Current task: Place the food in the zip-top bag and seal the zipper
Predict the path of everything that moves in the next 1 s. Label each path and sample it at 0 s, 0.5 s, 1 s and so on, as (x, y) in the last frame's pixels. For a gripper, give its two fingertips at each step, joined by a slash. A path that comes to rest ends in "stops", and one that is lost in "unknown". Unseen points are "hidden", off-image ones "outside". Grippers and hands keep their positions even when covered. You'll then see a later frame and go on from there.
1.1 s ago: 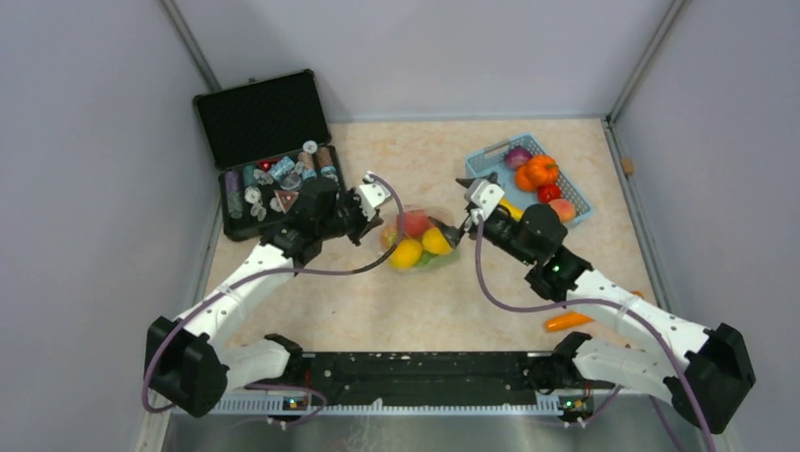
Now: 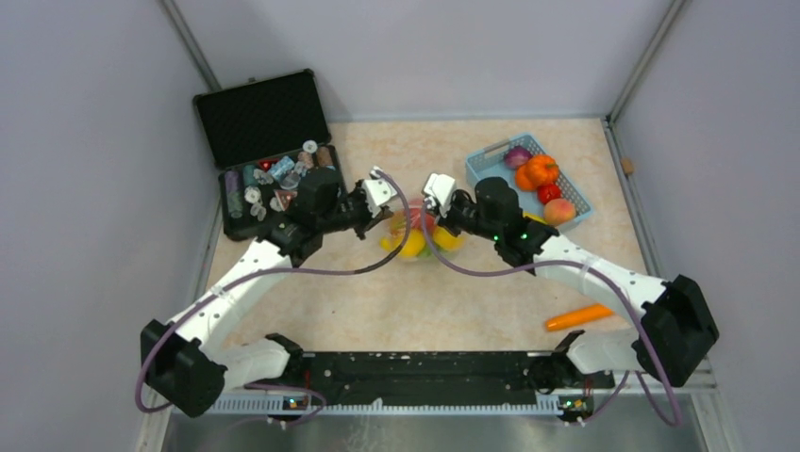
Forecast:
robot's left gripper: (391, 212)/(391, 212) (367, 201)/(372, 208) (338, 176)/(371, 199)

